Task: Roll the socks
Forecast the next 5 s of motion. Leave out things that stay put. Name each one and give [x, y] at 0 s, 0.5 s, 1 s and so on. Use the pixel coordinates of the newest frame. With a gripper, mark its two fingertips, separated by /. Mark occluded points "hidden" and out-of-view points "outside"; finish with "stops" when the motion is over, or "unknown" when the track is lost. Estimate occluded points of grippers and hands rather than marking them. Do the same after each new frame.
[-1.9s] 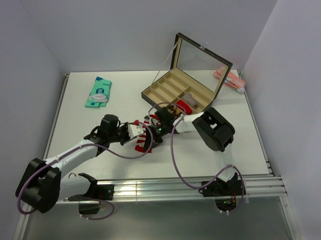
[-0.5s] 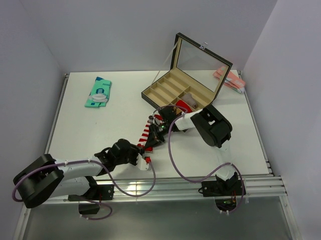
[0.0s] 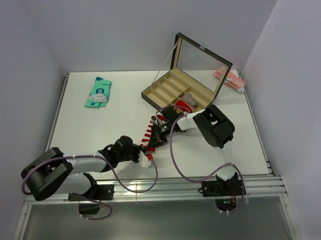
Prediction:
red and white striped socks: [151, 134] [153, 134] [151, 137] [149, 140] [148, 140] [148, 140] [148, 140] [147, 140] [145, 137] [145, 135] [148, 136]
robot's left gripper: [144, 147]/[143, 149] [145, 151]/[145, 151] [139, 152]/[139, 152] [139, 155]/[139, 155] [139, 155]/[139, 155] [139, 155]/[139, 155] [139, 155]/[139, 155] [144, 140]/[145, 141] [129, 116]/[130, 118] [130, 128]/[132, 132] [133, 139]/[134, 147]
robot's right gripper: [148, 148]/[148, 149] [150, 144]/[154, 145] [168, 135]/[173, 137] [159, 150]/[165, 148] [142, 159]/[147, 153] [141, 161]/[145, 154] [143, 155]/[143, 155] [145, 153]/[145, 153] [146, 151]/[146, 151] [141, 149]/[141, 149] [145, 146]/[145, 146]

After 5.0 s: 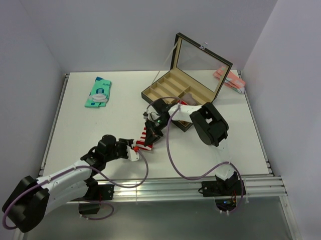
red and white striped socks: [148, 136] [148, 136] [148, 136] [149, 137] [150, 139] [149, 145] [150, 152] [149, 154] [151, 152] stops
robot's left gripper: [133, 140]/[135, 147] [138, 143]/[138, 153] [141, 143]/[141, 154] [143, 146]/[143, 149] [144, 148]/[144, 148] [140, 156]/[140, 156] [142, 159]/[142, 159] stops
robot's right gripper: [145, 146]/[145, 146] [146, 148]/[146, 148] [146, 148]/[146, 148] [146, 149]/[146, 149] [148, 146]/[151, 146] [164, 132]/[169, 132] [168, 143]/[173, 142] [156, 159]/[161, 156] [139, 167]/[145, 161] [143, 168]/[148, 162] [146, 162]/[146, 162]

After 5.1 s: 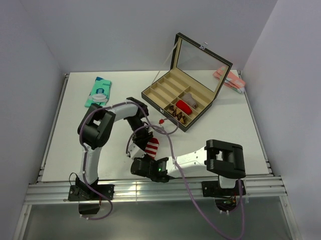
red and white striped socks: [150, 150] [147, 149] [146, 145] [144, 141] [147, 140] [148, 140] [148, 140] [149, 140] [150, 141] [144, 145] [140, 150]
robot's left gripper: [143, 153]/[143, 155] [135, 129]/[136, 131] [120, 122]/[123, 128] [130, 130]/[133, 142] [138, 141]/[139, 153] [140, 142]/[141, 151] [142, 141]/[142, 151] [144, 142]/[143, 150] [147, 144]/[146, 147] [139, 150]/[139, 153] [135, 153]/[134, 156]
robot's right gripper: [145, 161]/[145, 161] [145, 158]/[145, 158] [144, 151]/[144, 151] [145, 147]/[145, 147] [145, 147]/[146, 147] [146, 147]/[146, 147] [147, 147]/[147, 147] [148, 147]/[148, 147] [149, 147]/[151, 147] [158, 142]/[162, 142] [168, 139]/[172, 139]

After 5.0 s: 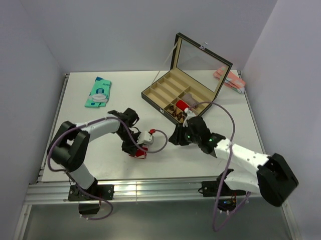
red and white striped socks: [139, 150] [136, 153] [134, 156] [134, 155] [135, 155] [137, 152] [136, 151] [140, 147] [143, 145] stops
robot's left gripper: [135, 153]/[134, 155] [133, 158]/[133, 159] [130, 161]/[130, 161] [131, 160]/[131, 161] [132, 157]/[132, 159] [136, 145]/[136, 148] [127, 129]/[129, 133] [128, 132]/[129, 140] [135, 136]/[135, 147] [141, 142]/[140, 153] [143, 144]/[143, 148]
robot's right gripper: [169, 140]/[173, 139] [152, 157]/[157, 153] [135, 163]/[140, 156] [135, 166]/[140, 159] [138, 162]/[138, 162] [140, 158]/[140, 158] [139, 156]/[139, 156] [144, 150]/[144, 150] [147, 149]/[147, 149] stops

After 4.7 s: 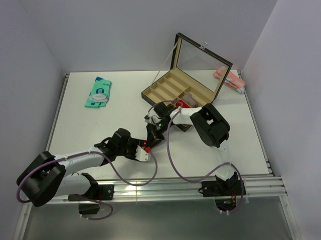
red and white striped socks: [143, 145] [145, 145] [144, 146] [141, 150] [139, 155] [136, 157] hidden hidden hidden [152, 133] [155, 119]
robot's left gripper: [142, 143]/[140, 152] [144, 144]/[143, 148] [140, 146]/[139, 149] [141, 147]/[140, 150] [138, 156]/[137, 157] [137, 157]/[136, 159] [136, 159]/[136, 160] [135, 159]/[135, 161] [138, 151]/[137, 153] [130, 123]/[131, 124] [124, 108]/[125, 110]
robot's right gripper: [147, 149]/[147, 149] [148, 149]/[149, 149] [156, 143]/[161, 144] [165, 145]/[170, 144] [146, 152]/[153, 147] [139, 161]/[145, 152] [135, 165]/[141, 155] [138, 161]/[139, 160] [140, 157]/[142, 154] [150, 148]/[152, 146] [160, 98]/[163, 97]

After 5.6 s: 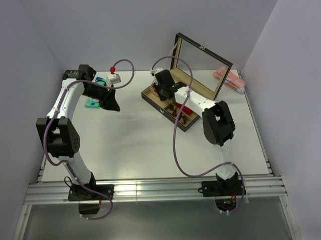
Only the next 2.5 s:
red and white striped socks: [160, 94] [159, 99] stops
robot's right gripper: [162, 97]/[164, 95] [160, 100]/[163, 99] [159, 104]/[161, 103] [158, 105]/[164, 102] [157, 103]/[165, 100] [156, 88]/[171, 84]

